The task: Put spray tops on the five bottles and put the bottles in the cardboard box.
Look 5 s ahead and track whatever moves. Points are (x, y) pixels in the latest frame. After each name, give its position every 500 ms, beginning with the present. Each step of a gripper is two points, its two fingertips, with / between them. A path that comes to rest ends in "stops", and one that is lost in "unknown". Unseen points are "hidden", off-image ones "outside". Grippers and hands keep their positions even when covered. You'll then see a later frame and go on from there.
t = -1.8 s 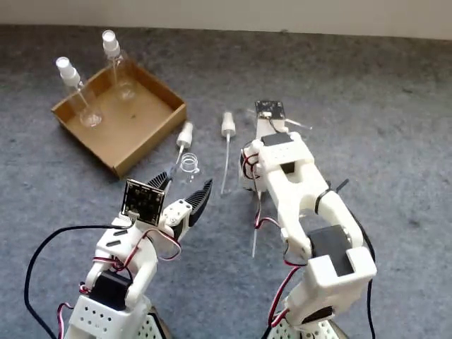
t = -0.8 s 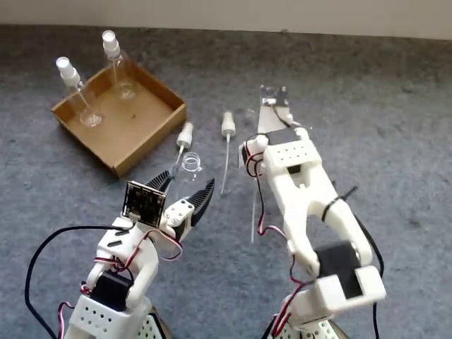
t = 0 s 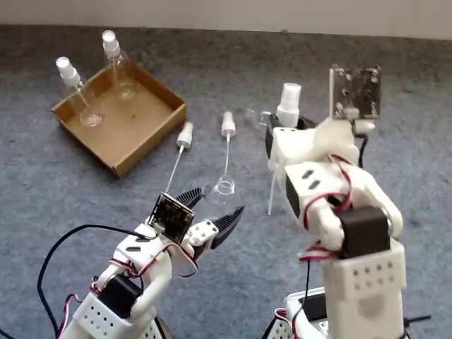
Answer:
white spray top with tube: (284, 126) (283, 134) (274, 126) (257, 132) (247, 134) (256, 127) (264, 123) (270, 120) (261, 133) (247, 158) (240, 180)
clear plastic bottle: (218, 200) (226, 207) stops
left gripper: (201, 188)/(244, 206) (209, 195)/(251, 216) stops
right gripper: (270, 115)/(299, 117) (269, 126)/(300, 126) (261, 114)/(292, 116) (244, 122)/(275, 121) (236, 124)/(265, 121) (244, 119)/(275, 117) (252, 114)/(283, 113) (258, 109)/(290, 109) (249, 124)/(278, 123) (236, 151)/(263, 148) (231, 168)/(261, 159)

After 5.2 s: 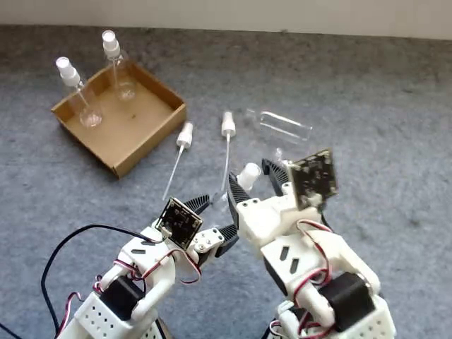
white spray top with tube: (239, 188) (239, 188) (239, 188) (232, 188) (226, 187) (211, 174) (184, 152) (170, 131) (210, 111) (249, 124) (251, 136)
clear plastic bottle: (226, 207) (226, 207) (226, 207) (226, 208) (222, 206) (209, 191) (188, 164) (178, 140) (211, 133) (245, 147) (248, 153)
left gripper: (209, 195)/(251, 216) (209, 195)/(251, 216) (209, 195)/(251, 216) (209, 195)/(250, 217) (205, 193)/(246, 214) (188, 180)/(234, 195) (161, 157)/(214, 166) (147, 136)/(204, 141) (185, 121)/(232, 135) (223, 132)/(267, 153) (228, 138)/(273, 160)
right gripper: (230, 172)/(264, 160) (291, 134)/(297, 133) (278, 139)/(283, 138) (252, 147)/(257, 147) (248, 159)/(253, 158) (251, 166)/(256, 165) (246, 167)/(251, 165) (237, 170)/(242, 168) (214, 183)/(219, 179) (209, 185)/(214, 182) (227, 182)/(232, 181)

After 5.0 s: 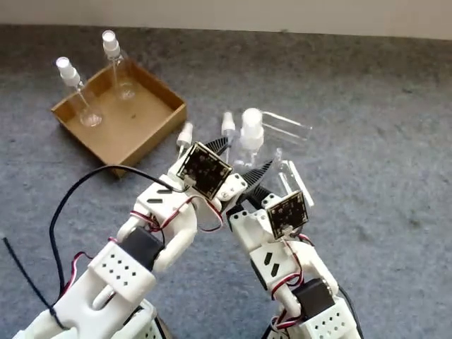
white spray top with tube: (251, 136) (221, 147) (145, 98) (142, 79) (142, 67) (140, 62) stops
clear plastic bottle: (248, 153) (228, 152) (155, 105) (151, 89) (149, 79) (147, 76) (148, 80) (149, 81) (149, 86) (149, 89) (148, 89)
left gripper: (228, 138)/(273, 160) (203, 136)/(255, 156) (127, 101)/(177, 104) (127, 86)/(169, 88) (127, 73)/(166, 75) (126, 69)/(164, 70) (128, 73)/(165, 74) (128, 73)/(165, 75) (130, 77)/(167, 79) (129, 81)/(169, 83) (124, 83)/(167, 86)

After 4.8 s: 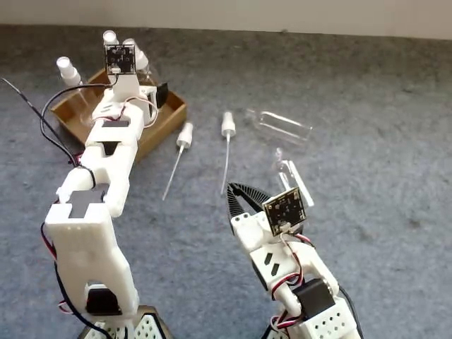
clear plastic bottle: (292, 185) (292, 185) (292, 185) (292, 185) (292, 185) (292, 185) (292, 185) (289, 188) (287, 190) (271, 185) (261, 179)
left gripper: (125, 81)/(167, 83) (123, 85)/(167, 89) (120, 93)/(165, 100) (147, 120)/(194, 132) (182, 146)/(231, 165) (233, 158)/(277, 182) (264, 166)/(292, 176) (269, 169)/(294, 172) (274, 172)/(297, 168) (258, 168)/(280, 164) (256, 152)/(282, 159)
right gripper: (227, 184)/(232, 183) (227, 184)/(232, 183) (243, 178)/(248, 177) (313, 168)/(318, 168) (382, 169)/(387, 170) (403, 208)/(408, 210) (395, 230)/(400, 233) stops

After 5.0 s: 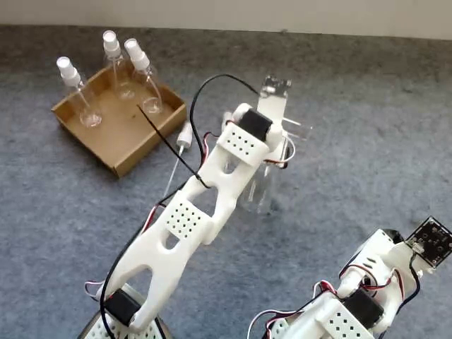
clear plastic bottle: (261, 179) (243, 139) (228, 107) (207, 100) (178, 149) (169, 196) (159, 219) (163, 222) (155, 224) (151, 226) (150, 228)
left gripper: (256, 152)/(282, 159) (236, 112)/(268, 116) (218, 79)/(257, 83) (195, 70)/(239, 75) (173, 116)/(217, 124) (169, 165)/(203, 178) (160, 185)/(196, 198) (165, 198)/(196, 210) (157, 201)/(187, 212) (152, 202)/(181, 214) (150, 202)/(183, 216)

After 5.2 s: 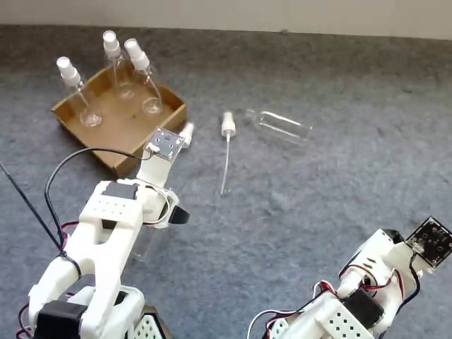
clear plastic bottle: (150, 229) (150, 230) (150, 230) (150, 230) (146, 215) (141, 199) (134, 175) (125, 191) (136, 189) (147, 184) (157, 178)
left gripper: (150, 202)/(187, 219) (150, 203)/(186, 225) (148, 210)/(186, 229) (147, 213)/(179, 233) (142, 196)/(173, 215) (137, 180)/(167, 197) (128, 157)/(163, 172) (117, 169)/(156, 184) (129, 175)/(164, 187) (138, 173)/(175, 183) (147, 172)/(186, 178)
right gripper: (394, 230)/(399, 233) (394, 230)/(399, 233) (394, 230)/(399, 233) (394, 230)/(399, 233) (391, 228)/(396, 231) (388, 226)/(393, 229) (357, 208)/(362, 210) (326, 215)/(332, 216) (319, 212)/(324, 212) (304, 206)/(317, 204) (290, 200)/(311, 196)

